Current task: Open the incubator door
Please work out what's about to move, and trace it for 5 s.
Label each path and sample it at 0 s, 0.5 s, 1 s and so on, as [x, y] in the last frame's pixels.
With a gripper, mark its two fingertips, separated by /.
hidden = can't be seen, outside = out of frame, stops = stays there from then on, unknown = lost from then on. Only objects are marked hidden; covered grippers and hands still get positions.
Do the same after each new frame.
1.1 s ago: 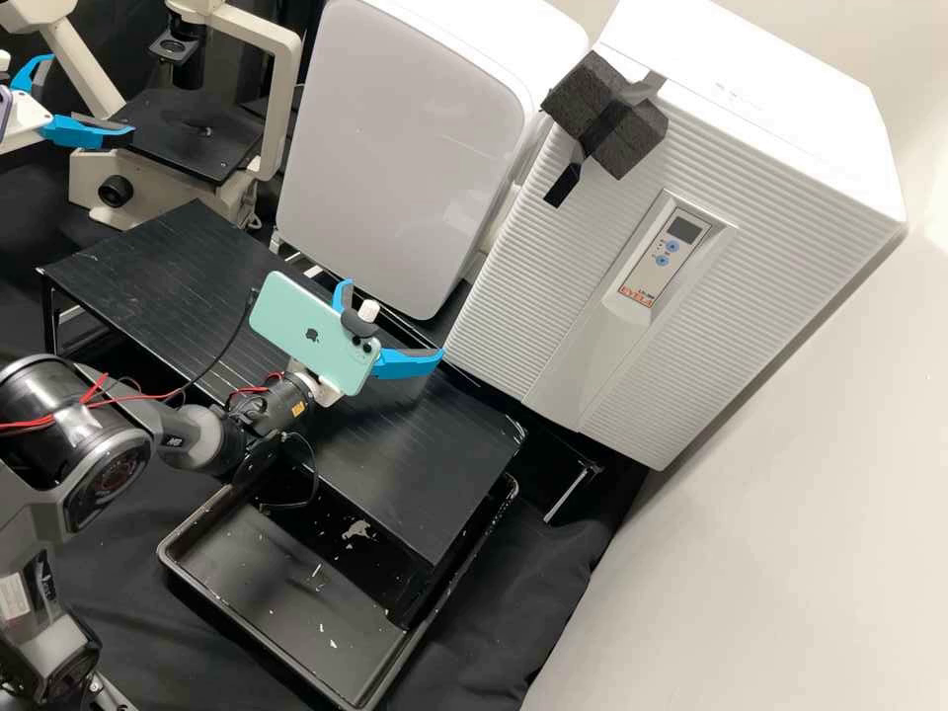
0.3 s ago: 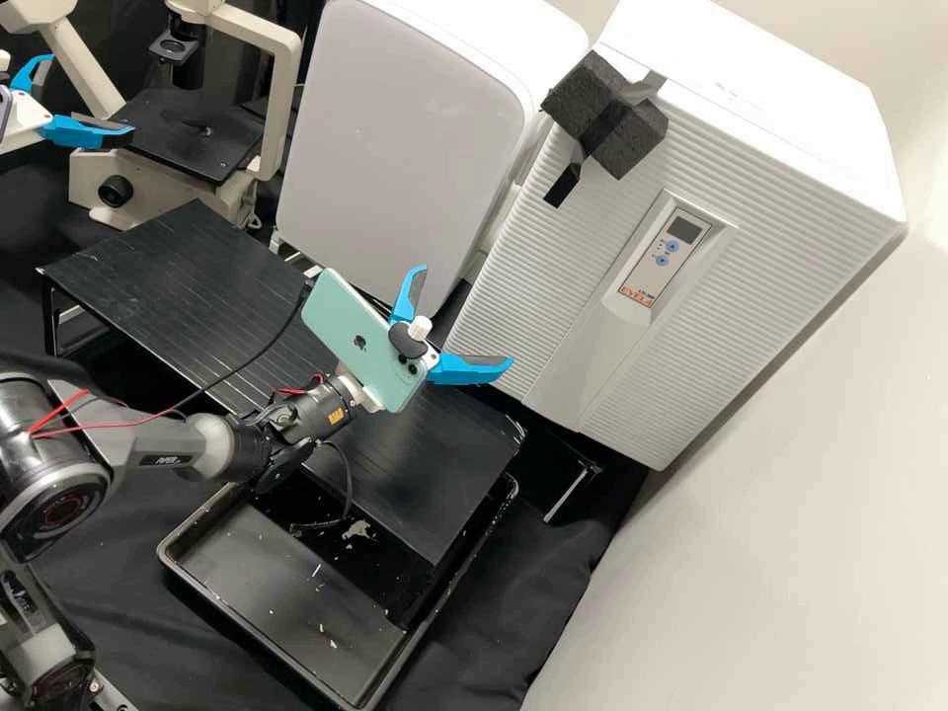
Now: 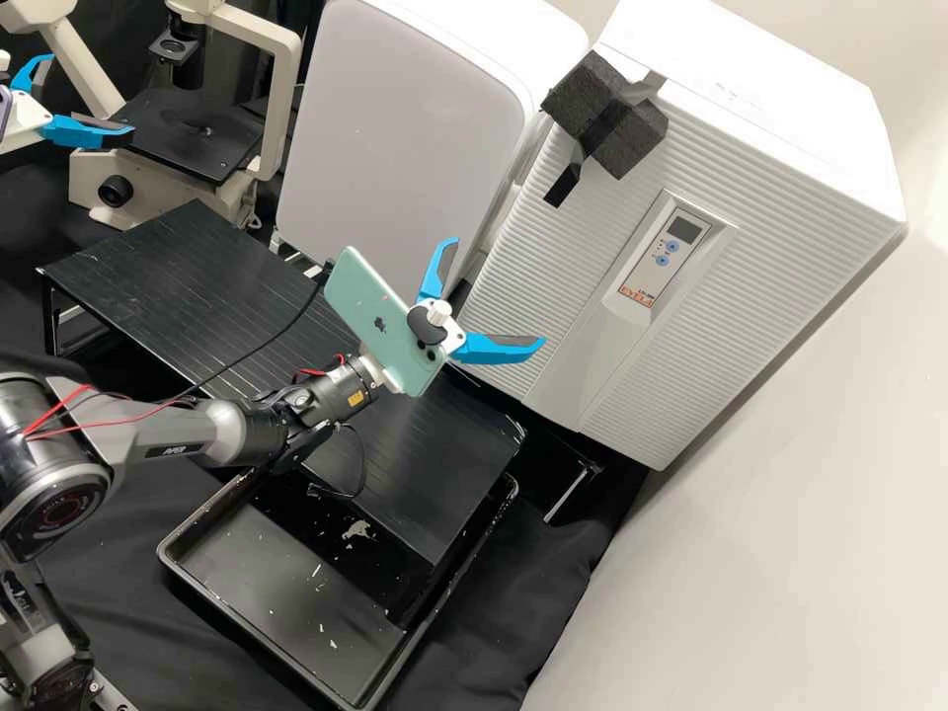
right gripper: [458, 238]/[544, 339] [493, 205]/[583, 309] [507, 194]/[588, 299] [504, 185]/[573, 289] [505, 187]/[567, 285] [509, 194]/[567, 287] [512, 201]/[567, 288] [512, 202]/[563, 276] [512, 200]/[555, 258] [511, 205]/[550, 253] [508, 211]/[545, 251]

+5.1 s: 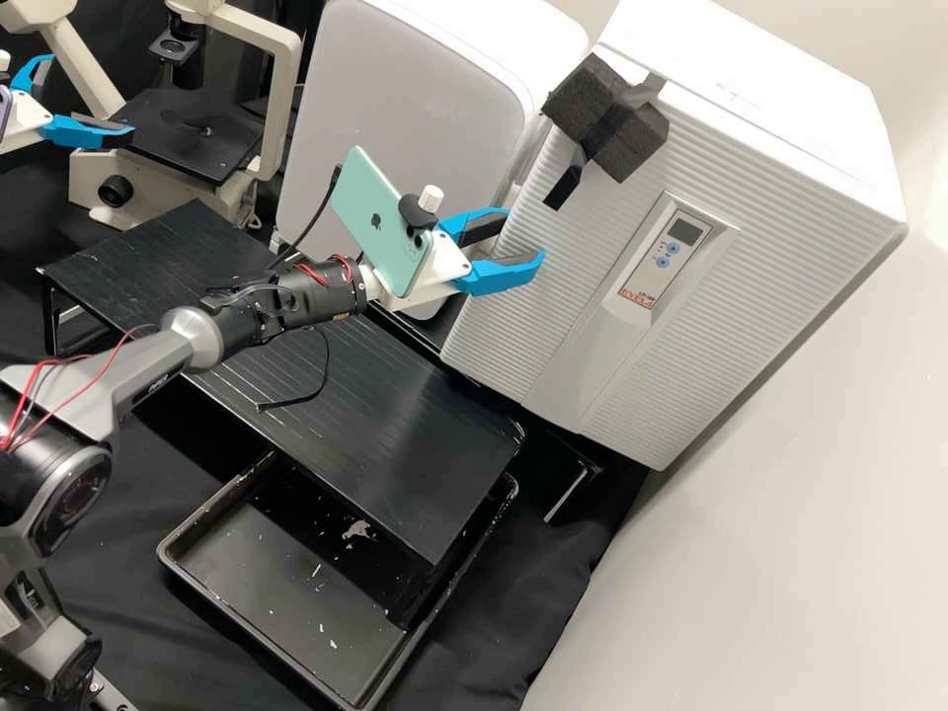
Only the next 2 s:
white ribbed incubator door: [652, 274] [649, 286] [659, 322] [680, 370] [690, 379]
right gripper: [508, 212]/[544, 250] [505, 234]/[535, 270] [519, 291]/[537, 329] [530, 310]/[545, 363] [510, 246]/[538, 314]

